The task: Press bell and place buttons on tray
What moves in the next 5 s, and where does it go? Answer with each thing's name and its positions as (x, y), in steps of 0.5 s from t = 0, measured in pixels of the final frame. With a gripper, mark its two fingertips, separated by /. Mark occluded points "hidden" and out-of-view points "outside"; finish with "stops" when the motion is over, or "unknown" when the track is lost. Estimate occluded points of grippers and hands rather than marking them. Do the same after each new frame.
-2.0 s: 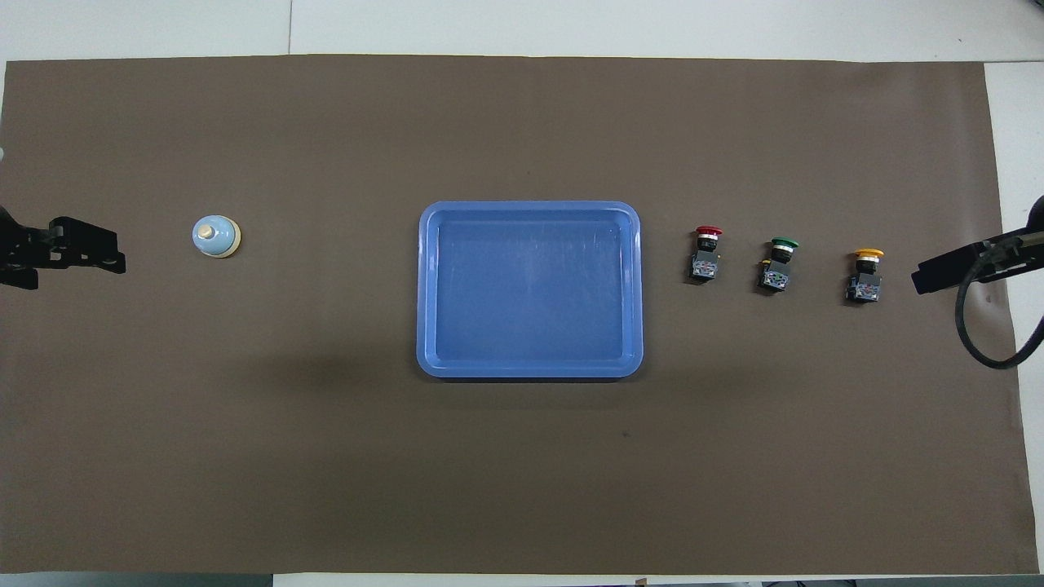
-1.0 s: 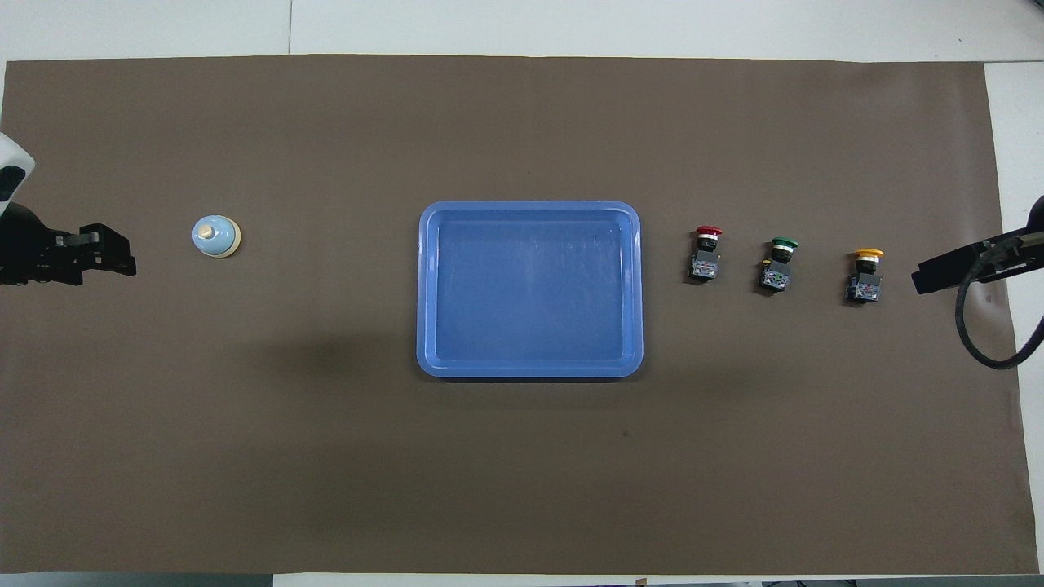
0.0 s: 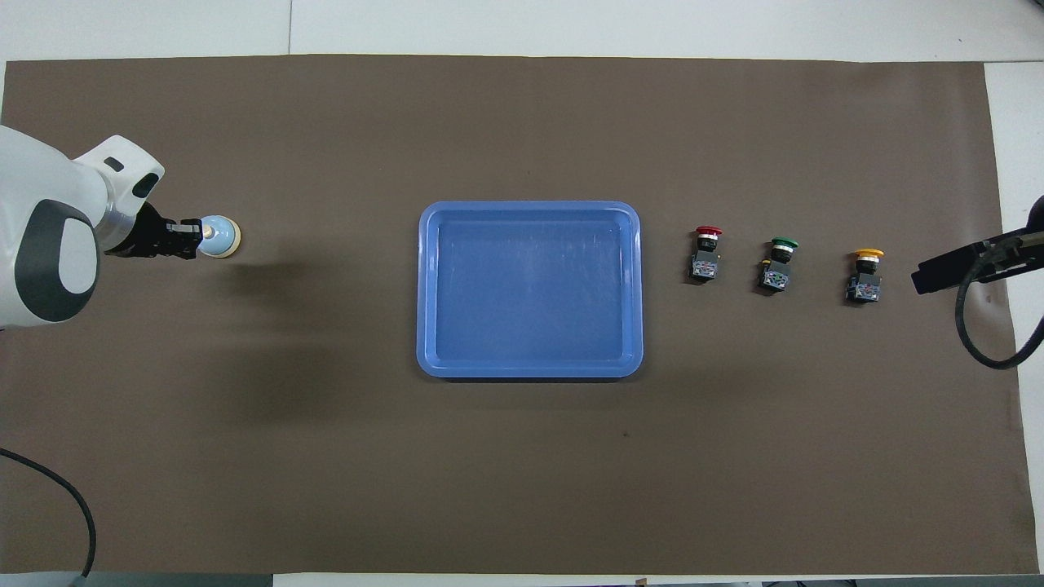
robot's left gripper: (196, 244)/(196, 245) (193, 231)/(193, 231) (198, 232)/(197, 232) (199, 230)/(198, 231) (167, 213)/(162, 214) (123, 220)/(61, 230) (102, 250)/(20, 263) (106, 255)/(24, 267) (110, 268)/(29, 274) (104, 268)/(23, 274) (102, 268)/(21, 274)
robot's right gripper: (1008, 261)/(923, 281) (1008, 261)/(923, 281) (1008, 261)/(923, 281) (1008, 261)/(923, 281) (1008, 261)/(923, 281) (1008, 261)/(923, 281) (1007, 262)/(922, 283) (1006, 263)/(921, 283) (999, 264)/(915, 284) (869, 287)/(790, 294) (766, 280)/(702, 274)

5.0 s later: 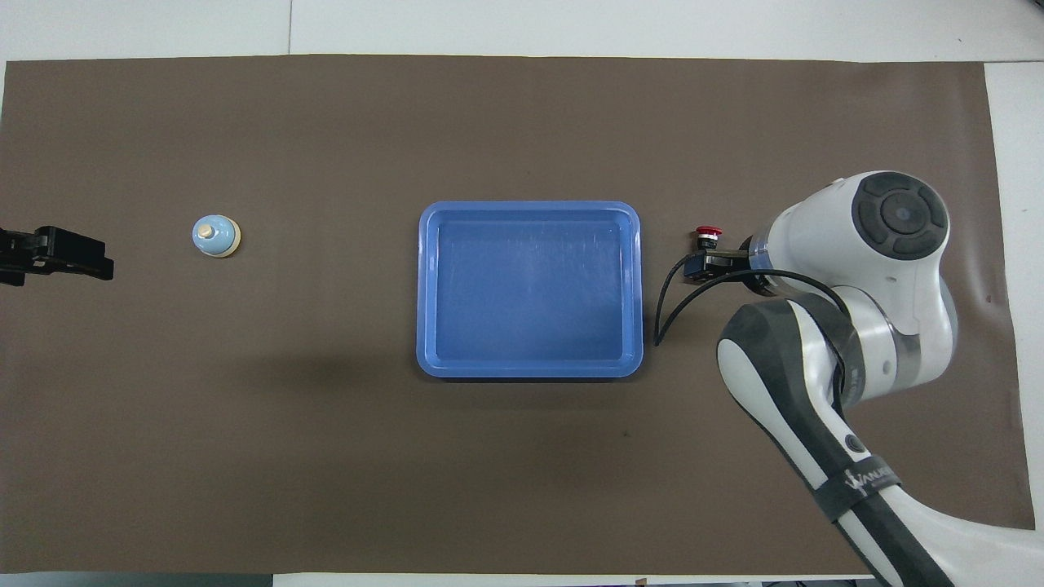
red push button: (706, 254) (706, 254) (706, 254) (706, 254) (704, 247) (676, 237) (601, 279) (597, 290) stops
robot's right gripper: (764, 279)/(700, 273) (742, 280)/(685, 271) (731, 277)/(678, 264) (715, 267)/(690, 261) (715, 261)/(691, 255) (657, 260)/(631, 256) (609, 295)/(584, 291) (609, 304)/(585, 300) (629, 302)/(573, 290) (695, 269)/(634, 249) (791, 255)/(725, 242)

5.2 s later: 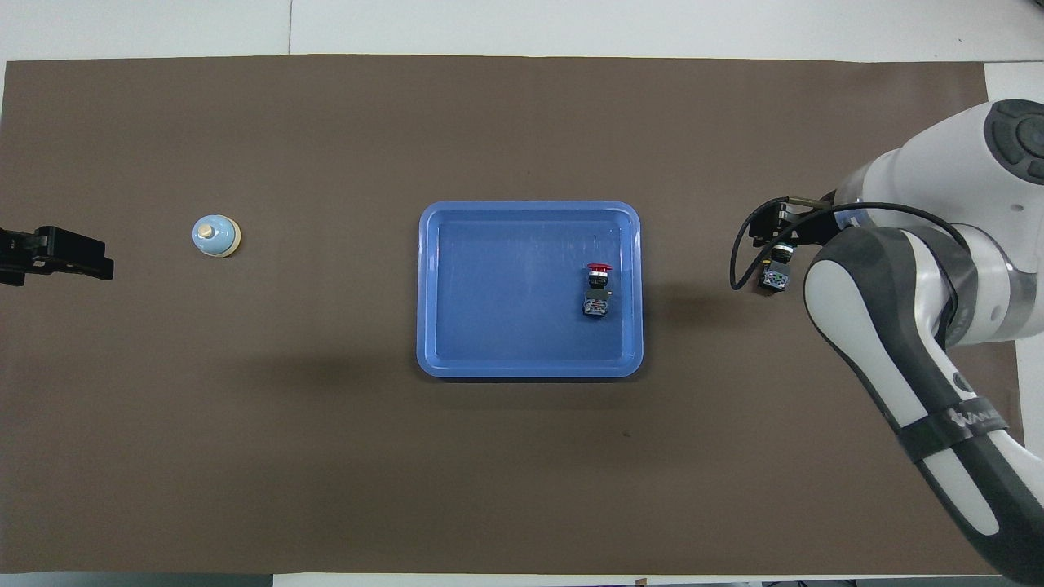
green push button: (778, 266) (778, 266) (778, 266) (778, 266) (778, 266) (777, 262) (756, 243) (647, 248) hidden hidden hidden
robot's right gripper: (823, 252)/(758, 239) (848, 277)/(789, 260) (827, 289)/(771, 273) (804, 284)/(750, 270) (790, 282)/(754, 273) (784, 278)/(761, 272) (754, 247)/(727, 242) (622, 265)/(595, 260) (548, 300)/(522, 296) (534, 307)/(509, 305) (547, 302)/(523, 299)

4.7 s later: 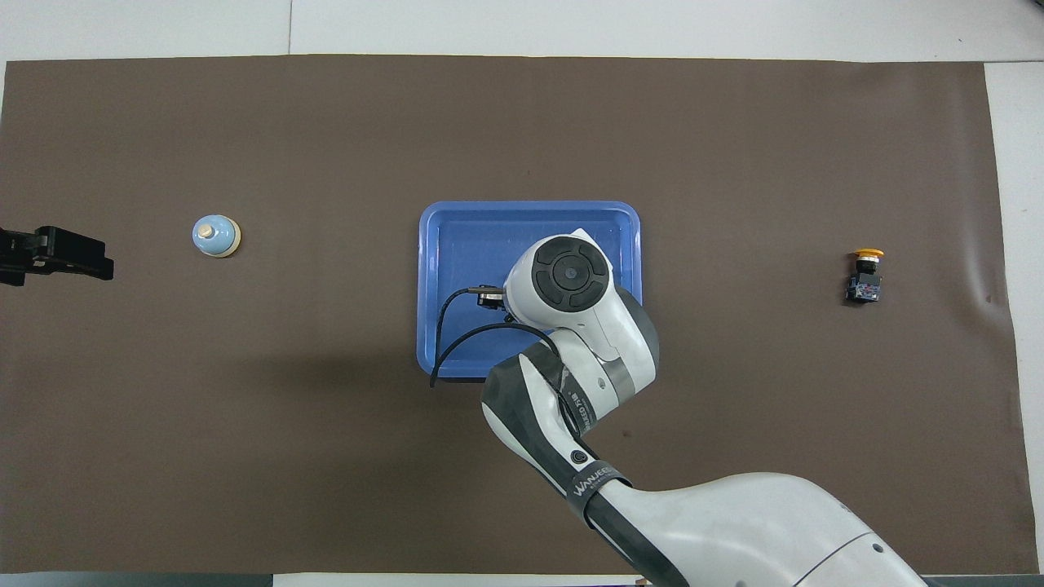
yellow push button: (866, 276) (866, 276) (866, 276) (866, 276) hidden (866, 276) (866, 276) (866, 276) (867, 276) (868, 275) (828, 257)
robot's right gripper: (536, 306)/(511, 304) (549, 299)/(524, 295) (560, 301)/(518, 294) (638, 257)/(578, 238) (787, 235)/(723, 221) (903, 258)/(839, 245) (921, 280)/(861, 267) (905, 290)/(850, 278) (887, 288)/(854, 281) (873, 283)/(849, 278) (795, 240)/(768, 235)

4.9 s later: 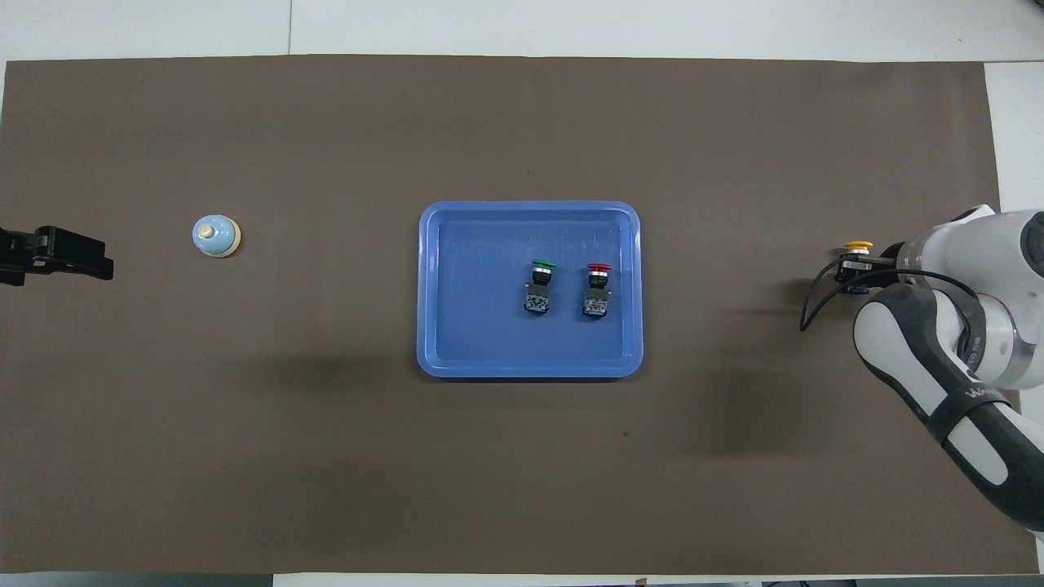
yellow push button: (856, 267) (741, 224) (503, 274) hidden hidden hidden (496, 287) stops
robot's right gripper: (830, 250)/(804, 246) (663, 251)/(635, 245) (530, 288)/(503, 282) (509, 296)/(484, 290) (515, 301)/(482, 294) (555, 277)/(497, 257) (689, 236)/(622, 216) (842, 226)/(768, 223) (947, 260)/(863, 261) (1014, 285)/(921, 289) (1015, 280)/(922, 284)

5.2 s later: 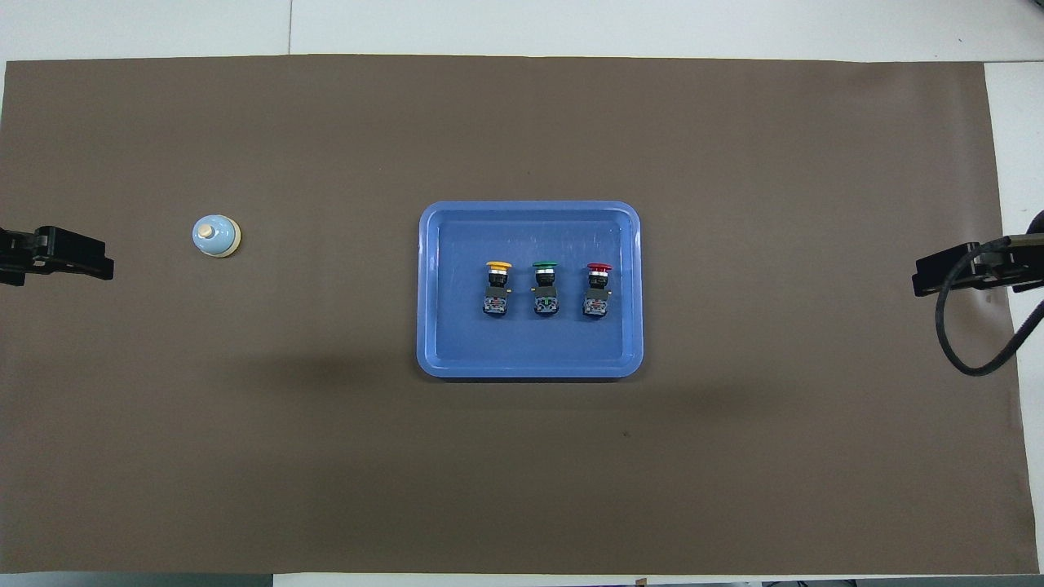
robot's left gripper: (102, 268)/(20, 275) (102, 268)/(20, 275) (102, 268)/(20, 275) (102, 268)/(20, 275) (102, 268)/(20, 275) (102, 268)/(20, 275) (102, 268)/(20, 274) (125, 249)/(83, 252) (151, 249)/(151, 249) (172, 220)/(172, 221) (185, 218)/(184, 218)

